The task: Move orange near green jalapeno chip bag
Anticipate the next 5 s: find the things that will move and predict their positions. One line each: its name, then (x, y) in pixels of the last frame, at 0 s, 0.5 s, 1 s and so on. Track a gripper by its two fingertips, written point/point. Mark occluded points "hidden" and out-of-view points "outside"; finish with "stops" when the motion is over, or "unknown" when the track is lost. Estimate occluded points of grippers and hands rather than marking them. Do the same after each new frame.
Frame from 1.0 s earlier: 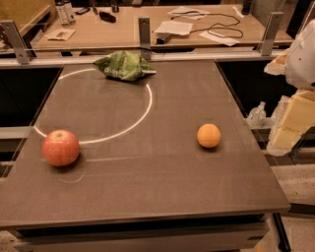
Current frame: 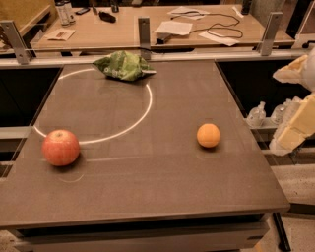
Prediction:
robot gripper: (275, 150)/(275, 76) (268, 158)/(274, 90) (251, 162)/(262, 101) (241, 164)/(253, 106) (231, 165)/(242, 108) (227, 164)/(233, 106) (227, 161)/(232, 101) (215, 160)/(219, 108) (203, 159)/(206, 115) (197, 151)/(199, 127) (197, 142)/(198, 122)

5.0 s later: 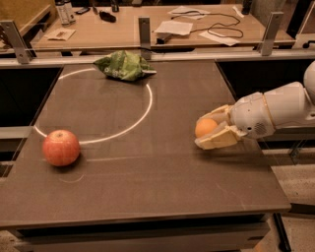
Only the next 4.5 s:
orange: (207, 130) (197, 106) (191, 82) (177, 76) (174, 77) (170, 71) (162, 70) (153, 71) (144, 73) (143, 73)
robot gripper: (197, 142)/(198, 122) (185, 116)/(191, 97) (179, 90)/(187, 73) (165, 85)/(173, 69) (162, 85)/(171, 69) (158, 78)/(167, 64) (151, 76)/(159, 63) (142, 77)/(150, 64) (133, 79)/(142, 66) (133, 79)/(142, 66)

